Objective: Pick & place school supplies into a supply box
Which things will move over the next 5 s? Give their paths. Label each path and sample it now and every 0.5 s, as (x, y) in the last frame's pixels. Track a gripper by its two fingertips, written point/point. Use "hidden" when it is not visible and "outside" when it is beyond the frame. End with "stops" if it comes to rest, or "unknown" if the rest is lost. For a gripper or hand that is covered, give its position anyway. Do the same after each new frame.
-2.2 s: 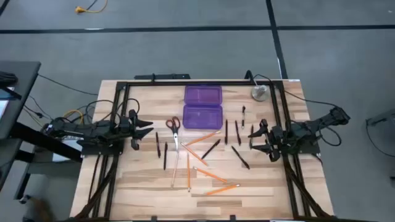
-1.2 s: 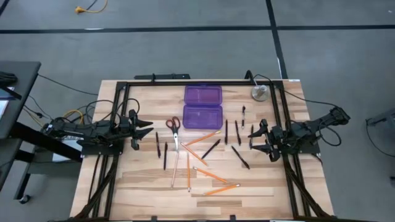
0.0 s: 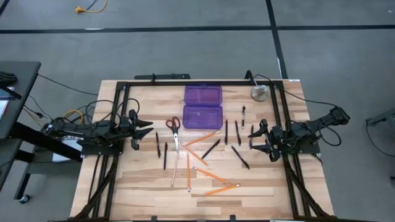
robot's left gripper: (154, 124)/(154, 129) (153, 123)/(154, 128) (153, 122)/(154, 126) (153, 120)/(154, 124) (164, 121)/(166, 126) (168, 117)/(169, 121) (164, 112)/(165, 116) (172, 112)/(171, 116) (174, 112)/(173, 116) (171, 117)/(171, 121) (168, 118)/(168, 122)
robot's right gripper: (251, 147)/(248, 137) (254, 143)/(251, 134) (251, 130)/(251, 121) (246, 121)/(250, 114) (242, 117)/(248, 111) (242, 117)/(248, 111) (242, 118)/(247, 112) (241, 120)/(246, 113) stops

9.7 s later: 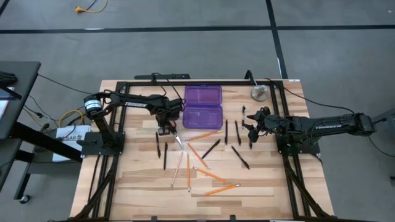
red-handled scissors: (174, 131) (177, 128) (190, 117) (199, 113) (202, 112) (202, 112) (201, 114) stops
robot's left gripper: (164, 123)/(164, 123) (166, 118)/(166, 119) (179, 111)/(179, 112) (189, 108)/(190, 108) (190, 110)/(190, 111) stops

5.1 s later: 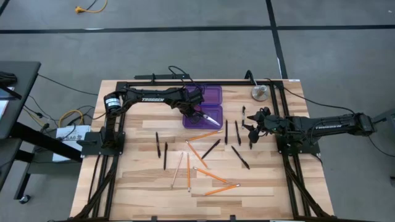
robot's left gripper: (189, 111)/(190, 113) (189, 110)/(192, 114) (196, 105)/(199, 110) (179, 113)/(180, 120) (150, 129)/(154, 132) (151, 137)/(156, 138) (152, 137)/(157, 137) (156, 141)/(160, 142) stops

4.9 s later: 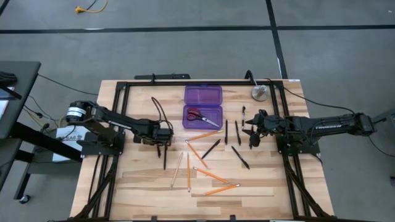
black pen: (158, 144) (158, 145) (157, 145) (162, 139) (167, 131) (186, 110) (199, 108) (203, 111) stops
robot's left gripper: (153, 142)/(159, 143) (155, 143)/(159, 144) (158, 143)/(158, 143) (162, 138)/(163, 138) (169, 127)/(170, 128) (187, 103)/(188, 104) (207, 108)/(207, 109) (206, 116)/(206, 118) (200, 116)/(200, 121) (195, 113)/(196, 118) (175, 125)/(179, 130)

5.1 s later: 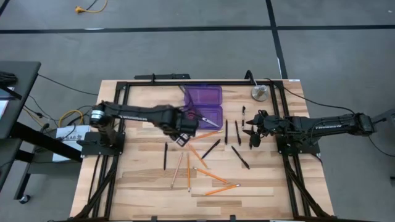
black pen: (165, 156) (165, 156) (165, 156) (165, 156) (165, 156) (165, 156) (165, 156) (170, 139) (184, 110) (198, 106) (202, 108)
robot's left gripper: (168, 129)/(173, 133) (162, 144)/(167, 146) (161, 150)/(166, 151) (161, 153)/(166, 154) (163, 155)/(168, 157) (164, 155)/(166, 155) (166, 153)/(166, 153) (171, 136)/(172, 137) (186, 102)/(186, 103) (201, 107)/(201, 108) (202, 112)/(202, 114)

